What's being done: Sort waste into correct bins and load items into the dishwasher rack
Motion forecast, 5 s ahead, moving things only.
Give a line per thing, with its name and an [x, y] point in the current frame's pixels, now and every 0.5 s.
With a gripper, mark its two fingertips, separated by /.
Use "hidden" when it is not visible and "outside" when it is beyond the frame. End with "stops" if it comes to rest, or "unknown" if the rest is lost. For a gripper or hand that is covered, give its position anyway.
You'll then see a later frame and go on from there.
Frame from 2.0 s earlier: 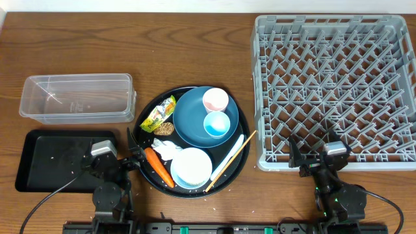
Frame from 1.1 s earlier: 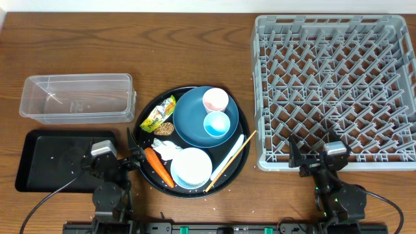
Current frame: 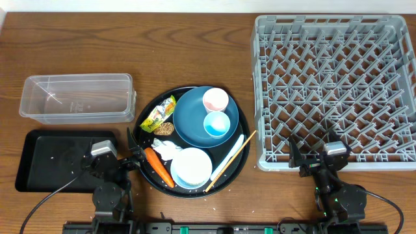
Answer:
robot's left gripper: [94, 141]/[127, 130] [101, 133]/[134, 126] [109, 129]/[144, 129] [111, 121]/[147, 116] [131, 123]/[163, 113] [133, 132]/[154, 127] [140, 131]/[159, 132] [153, 126]/[169, 129] [142, 122]/[160, 128] [143, 128]/[159, 136] [145, 132]/[160, 139]

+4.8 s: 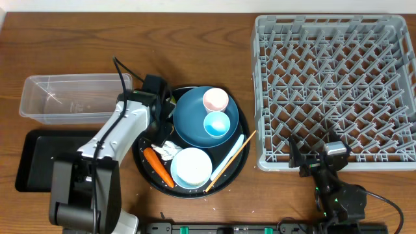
yellow-green snack wrapper: [159, 114] [159, 114] [159, 114] [158, 112] hidden [99, 66] hidden [89, 98] hidden hidden [88, 104]
robot's left gripper: [145, 133]/[160, 141] [145, 128]/[160, 135] [147, 127]/[156, 132] [146, 131]/[151, 133] [147, 129]/[147, 130] [140, 104]/[141, 104] [85, 102]/[85, 102] [83, 95]/[83, 94] [76, 95]/[84, 78] [117, 119]/[141, 100] [142, 145]/[160, 137]

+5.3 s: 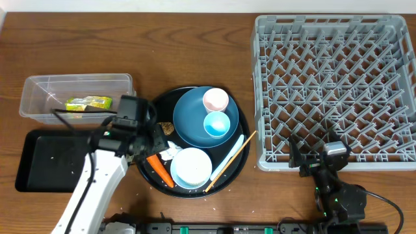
crumpled white napkin: [166, 149] [166, 149] [166, 149] [166, 149] [167, 145] [169, 139] [144, 99] [100, 88] [111, 96] stops
robot's left gripper: [147, 148]/[164, 141] [151, 154]/[167, 146] [154, 150]/[169, 142] [155, 151]/[167, 146] [157, 151]/[166, 146] [160, 141]/[161, 141] [123, 92]/[124, 91] [85, 93]/[89, 87] [80, 92]/[92, 80] [162, 135]/[176, 133] [194, 166]/[207, 168]

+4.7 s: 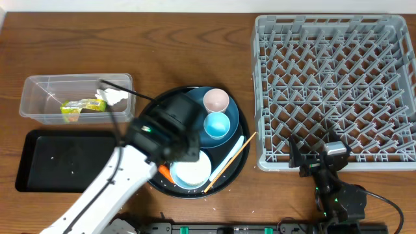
robot's left gripper: [180, 153]/[194, 153] [199, 171]/[211, 173] [194, 172]/[206, 175] [194, 173]/[206, 175] [181, 157]/[194, 158] [83, 150]/[87, 146] [61, 206]/[61, 205] [69, 210]/[69, 210] [72, 199]/[72, 198] [76, 191]/[76, 190] [78, 187]/[78, 186]

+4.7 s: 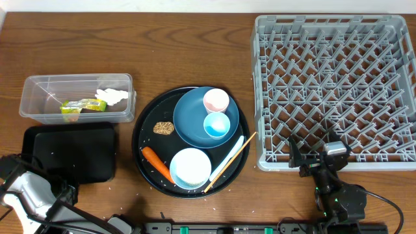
robot's left gripper: [76, 187]/[76, 187] [83, 191]/[83, 190] [91, 161]/[91, 161] [167, 148]/[168, 148] [197, 166]/[204, 166] [200, 172]/[207, 173] [205, 176]/[212, 178] [205, 173]/[212, 175] [204, 173]/[211, 175] [201, 174]/[210, 176] [203, 174]/[208, 175]

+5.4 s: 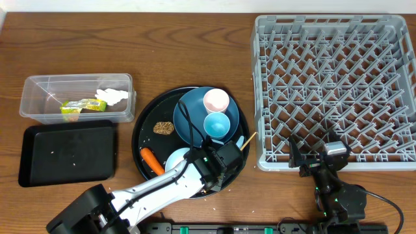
light blue bowl: [185, 168] hidden hidden hidden [72, 134] [66, 131] [66, 131] [65, 136] [64, 138] [66, 139] [69, 142]
white rice: [187, 166] hidden hidden hidden [70, 139] [66, 137] [73, 150] [79, 161] stops
robot's left gripper: [203, 175]/[204, 175] [201, 171]/[202, 171] [186, 154]/[187, 154] [128, 131]/[129, 131] [87, 122]/[88, 121] [72, 119]/[72, 118] [66, 127]/[66, 127] [60, 133]/[60, 133] [59, 135]/[59, 134] [59, 134]/[59, 134] [55, 132]/[55, 132]

